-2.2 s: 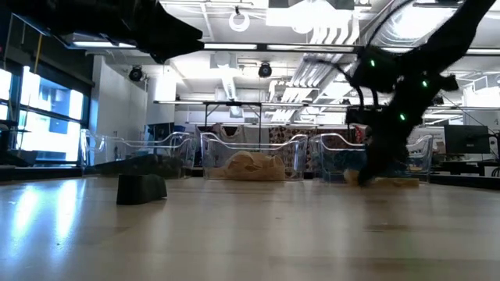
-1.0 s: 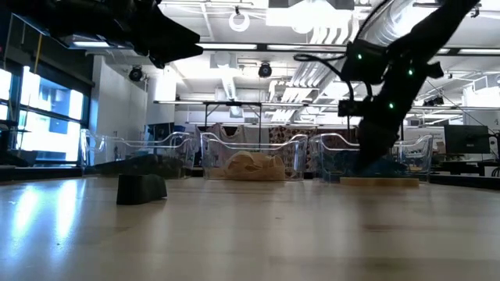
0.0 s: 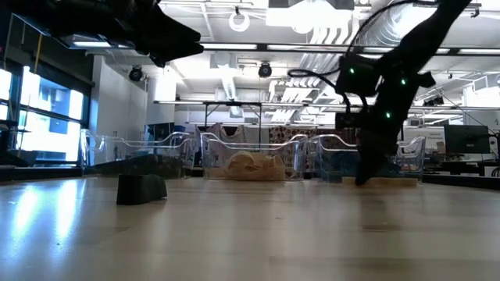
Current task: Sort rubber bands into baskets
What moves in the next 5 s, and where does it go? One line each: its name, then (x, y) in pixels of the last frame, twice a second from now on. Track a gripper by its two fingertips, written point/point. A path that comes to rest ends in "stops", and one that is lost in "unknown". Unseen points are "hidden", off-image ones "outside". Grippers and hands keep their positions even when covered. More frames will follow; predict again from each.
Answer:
tan rubber band: (380, 182) (313, 148) (284, 120) (279, 97) (265, 123) (261, 146) (269, 151) (272, 155) (273, 160) stops
robot's left gripper: (204, 48)/(201, 38) (204, 48)/(201, 38) (204, 48)/(201, 38) (204, 49)/(201, 38) (204, 50)/(202, 39) (204, 50)/(202, 39) (204, 50)/(202, 39) (201, 54)/(199, 48) (188, 55)/(188, 55) (165, 66)/(165, 66) (140, 125)/(127, 118)
robot's right gripper: (358, 185)/(358, 185) (301, 124)/(301, 124) (277, 83)/(277, 83) (265, 63)/(265, 63) (255, 90)/(255, 90) (261, 125)/(261, 125) (267, 133)/(270, 135) (261, 106)/(261, 106) (244, 97)/(244, 97) (239, 90)/(239, 90) (230, 73)/(230, 73)

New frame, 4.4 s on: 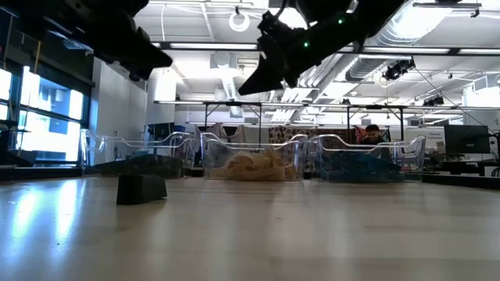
black rubber band: (141, 190) (141, 190) (141, 190) (143, 181) (144, 172) (151, 146) (167, 93) (170, 83) (164, 96) (157, 112) (155, 135)
robot's left gripper: (172, 60)/(172, 60) (145, 108)/(135, 103) (141, 165)/(127, 155) (149, 193)/(140, 184) (144, 187)/(143, 186) (152, 139)/(152, 139) (170, 91)/(170, 91) (172, 86)/(172, 86) (167, 94)/(167, 94) (160, 111)/(160, 111) (153, 139)/(153, 139)
robot's right gripper: (241, 93)/(241, 93) (232, 76)/(232, 76) (231, 73)/(231, 73) (232, 75)/(232, 75) stops

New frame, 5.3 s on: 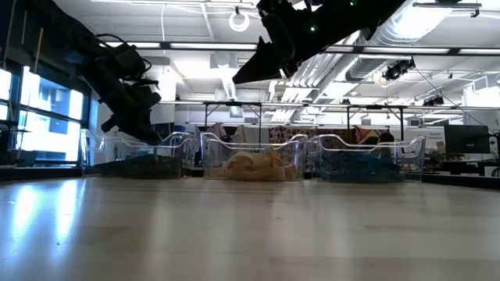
black rubber band: (153, 141) (153, 162) stops
robot's left gripper: (152, 143)/(155, 142) (164, 120)/(170, 118) (177, 89)/(182, 85) (186, 75)/(188, 71) (190, 65)/(190, 65) (191, 57)/(191, 57) (193, 46)/(193, 46) (195, 47)/(195, 47) (166, 58)/(166, 58) (149, 58)/(149, 58) (132, 55)/(132, 55)
robot's right gripper: (234, 80)/(234, 80) (236, 85)/(236, 85) (235, 83)/(235, 83) (246, 100)/(246, 100) (288, 76)/(288, 76) (333, 83)/(333, 83) (360, 89)/(360, 89) (370, 88)/(370, 88) (377, 91)/(377, 91) (386, 80)/(386, 80) (386, 76)/(386, 76)

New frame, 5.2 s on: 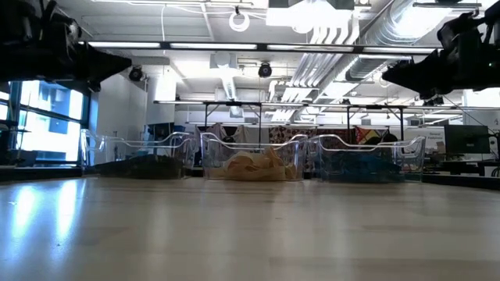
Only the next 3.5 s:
robot's left gripper: (132, 62)/(132, 62) (131, 82)/(131, 82) (131, 88)/(131, 88) stops

